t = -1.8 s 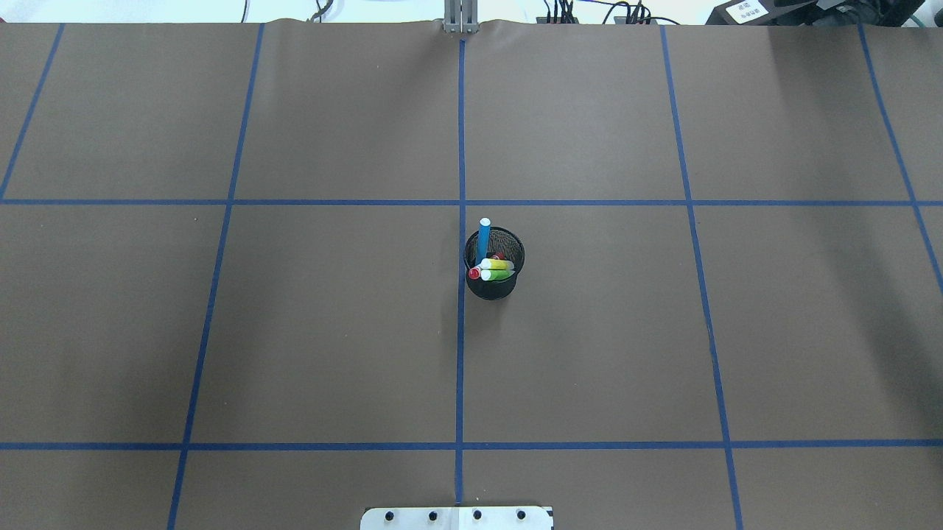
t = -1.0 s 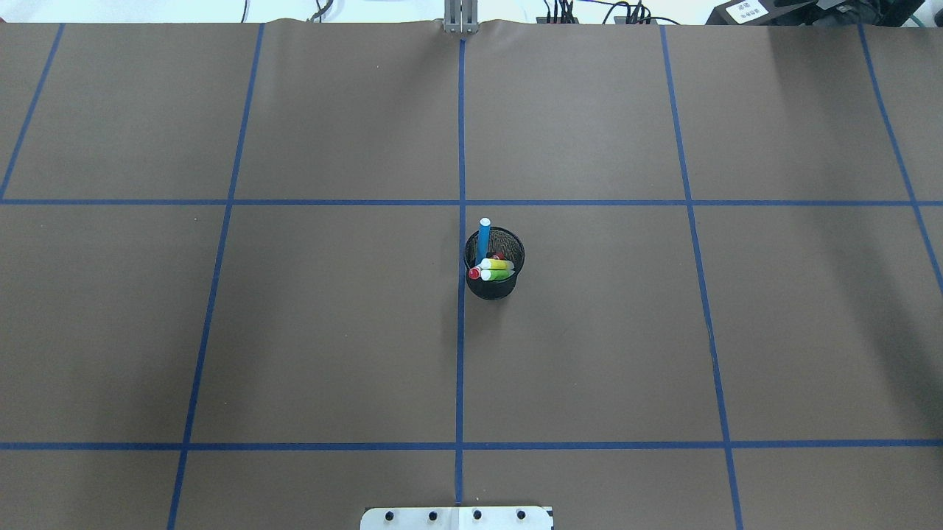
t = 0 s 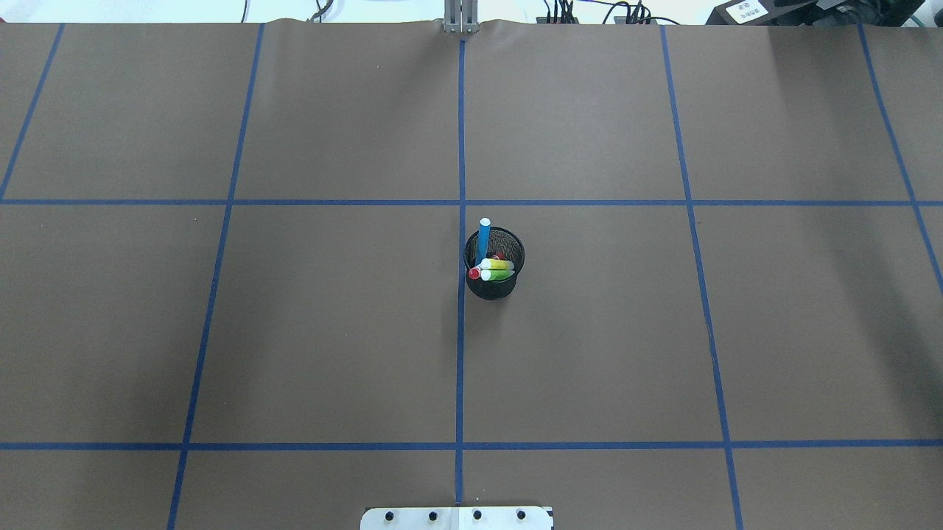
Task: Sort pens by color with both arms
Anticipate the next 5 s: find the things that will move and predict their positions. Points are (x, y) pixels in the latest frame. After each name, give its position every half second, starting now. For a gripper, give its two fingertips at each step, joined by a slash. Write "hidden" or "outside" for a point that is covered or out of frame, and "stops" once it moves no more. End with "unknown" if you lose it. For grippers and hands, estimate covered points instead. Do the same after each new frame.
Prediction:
robot's right gripper: outside outside outside outside (925, 191)/outside (812, 170)/(866, 169) (648, 169)/(704, 178) (548, 170)/(603, 184) (469, 188)/(521, 198) (463, 214)/(506, 220) (474, 223)/(507, 224)

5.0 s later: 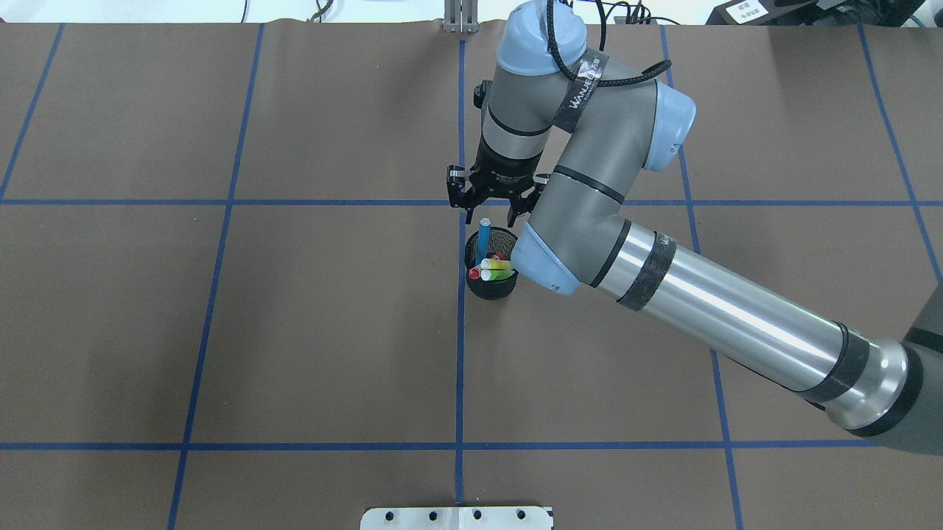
blue pen: (482, 247) (482, 247) (482, 247) (482, 247) (483, 241) (501, 201) (522, 151) (605, 86) hidden (570, 81) (562, 115)
robot's right gripper: (474, 223)/(507, 223) (477, 223)/(503, 223) (471, 223)/(497, 224) (474, 226)/(496, 227) (480, 223)/(491, 224) (480, 192)/(492, 193) (514, 127)/(526, 128) (603, 68)/(616, 66) (607, 46)/(618, 45) (576, 65)/(588, 65) (565, 100)/(576, 100)

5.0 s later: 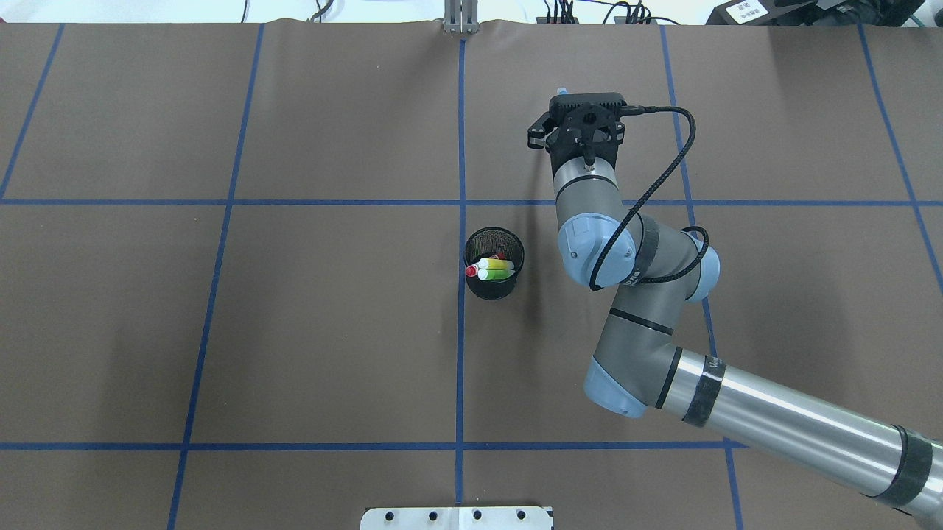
blue pen: (561, 118) (558, 132) (556, 146) (553, 161) stops
robot's left gripper: outside outside outside outside outside (36, 163)/(92, 143) (214, 199)/(270, 166) (341, 265)/(389, 218) (415, 302)/(450, 250) (450, 288)/(477, 239) (457, 276)/(480, 232)
robot's right gripper: (565, 103)/(576, 102) (564, 124)/(575, 123) (560, 137)/(570, 136) (552, 141)/(578, 138) (542, 140)/(598, 136) (591, 138)/(646, 135) (694, 125)/(745, 129) (766, 124)/(816, 139) (775, 132)/(824, 147) (791, 134)/(841, 153) (826, 151)/(880, 165)

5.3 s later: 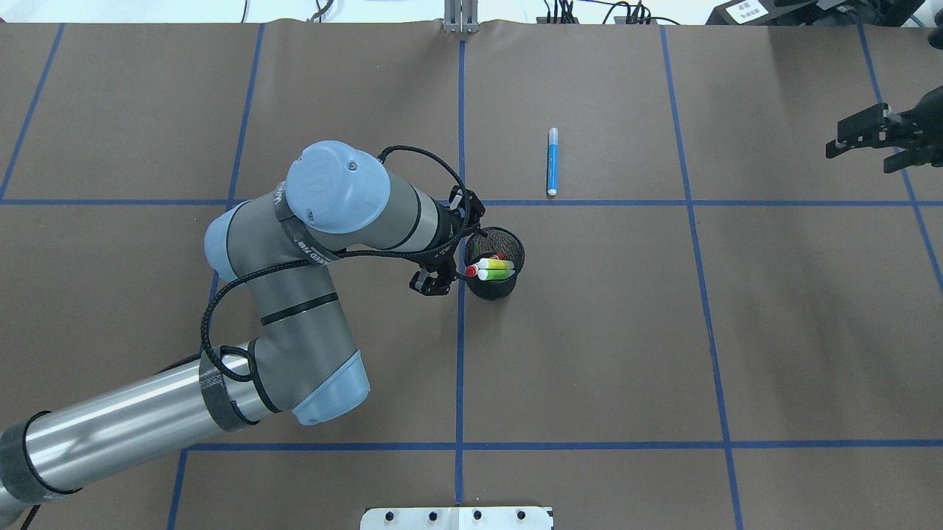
robot's left gripper: (461, 274)/(480, 234) (464, 280)/(482, 242) (471, 283)/(484, 255) (479, 274)/(484, 264) (477, 278)/(487, 257) (466, 285)/(486, 245) (465, 280)/(481, 247) (468, 268)/(475, 253) (459, 276)/(475, 243) (461, 266)/(470, 247) (462, 259)/(467, 248)

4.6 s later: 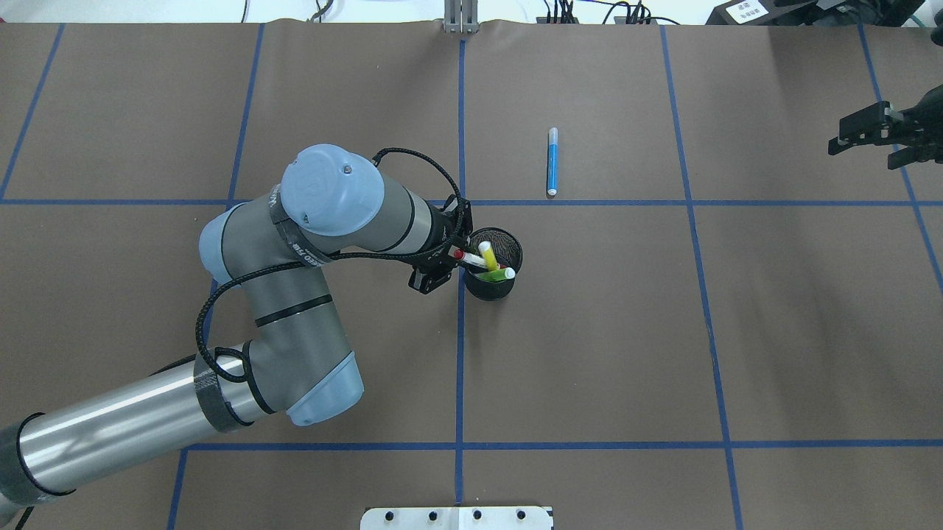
red and white marker: (476, 261) (477, 257) (470, 230) (452, 164) (446, 115) hidden hidden hidden hidden (488, 163) (488, 163)
robot's left gripper: (462, 262)/(468, 250) (463, 255)/(468, 245) (454, 233)/(459, 222) (432, 164)/(437, 151) (439, 112)/(444, 100) (473, 107)/(479, 97) (488, 120)/(494, 110) (489, 134)/(495, 124) (484, 147)/(510, 110) (495, 136)/(530, 92) (446, 155)/(491, 118)
robot's right gripper: (832, 150)/(887, 162) (832, 151)/(888, 163) (832, 151)/(888, 163) (832, 151)/(888, 163) (833, 147)/(888, 160) (833, 145)/(889, 157) (834, 143)/(890, 156) (834, 143)/(890, 156) (834, 144)/(890, 156) (828, 142)/(884, 154) (781, 141)/(836, 158)

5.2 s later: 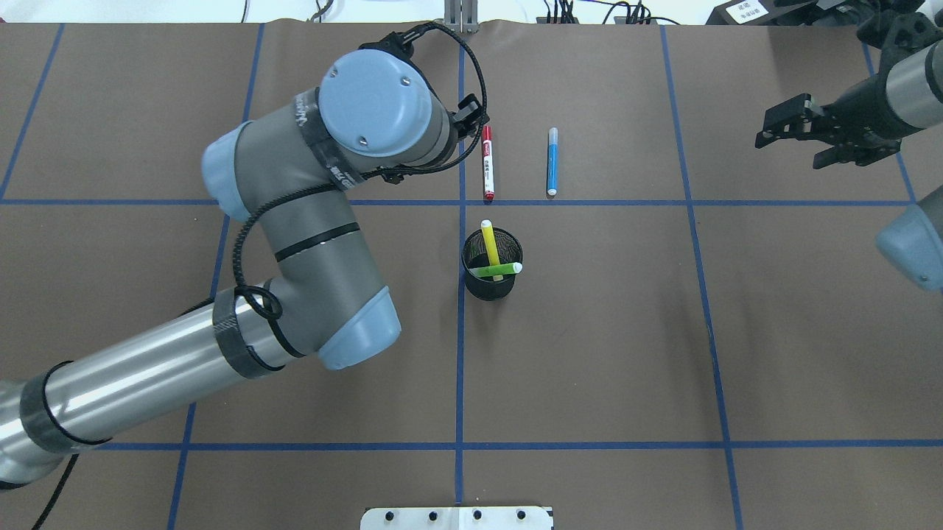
robot's left gripper: (419, 162)/(467, 129) (331, 164)/(382, 138) (268, 159)/(321, 139) (193, 156)/(248, 140) (174, 158)/(230, 143) stops
robot's right gripper: (757, 144)/(811, 163) (655, 187)/(707, 206) (559, 232)/(611, 256) (511, 253)/(559, 284) (501, 249)/(541, 279) (496, 243)/(530, 275) (497, 244)/(527, 274) (498, 246)/(527, 275) (498, 247)/(525, 275) (496, 248)/(523, 274) (499, 252)/(518, 272)

